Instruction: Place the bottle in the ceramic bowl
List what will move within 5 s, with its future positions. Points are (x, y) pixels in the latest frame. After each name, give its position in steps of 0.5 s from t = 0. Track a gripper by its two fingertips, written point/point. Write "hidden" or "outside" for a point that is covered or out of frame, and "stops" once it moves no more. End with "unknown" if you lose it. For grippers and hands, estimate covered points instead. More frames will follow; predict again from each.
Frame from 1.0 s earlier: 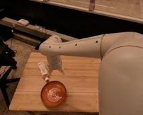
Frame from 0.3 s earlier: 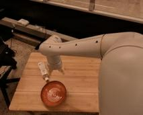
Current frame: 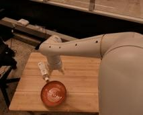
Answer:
robot's right gripper: (50, 75)/(64, 74) (50, 75)/(64, 74) (50, 75)/(64, 74) (50, 74)/(64, 72) (41, 68)/(55, 65) (35, 65)/(47, 61) (36, 66)/(48, 61) (36, 67)/(47, 62) (36, 68)/(47, 64) (36, 71)/(47, 66) (37, 72)/(47, 67)

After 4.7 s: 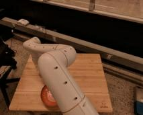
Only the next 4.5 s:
small clear bottle with white label: hidden hidden hidden hidden (44, 71) (51, 79) (55, 87) (55, 90) (54, 90) (53, 90)
robot's right gripper: (36, 71)/(47, 66) (37, 72)/(48, 67) (41, 72)/(45, 70) (41, 68)/(42, 67) (40, 67)/(41, 66) (50, 75)/(51, 75) (51, 84)/(57, 81) (46, 88)/(60, 81) (46, 89)/(60, 82) (45, 86)/(61, 80)

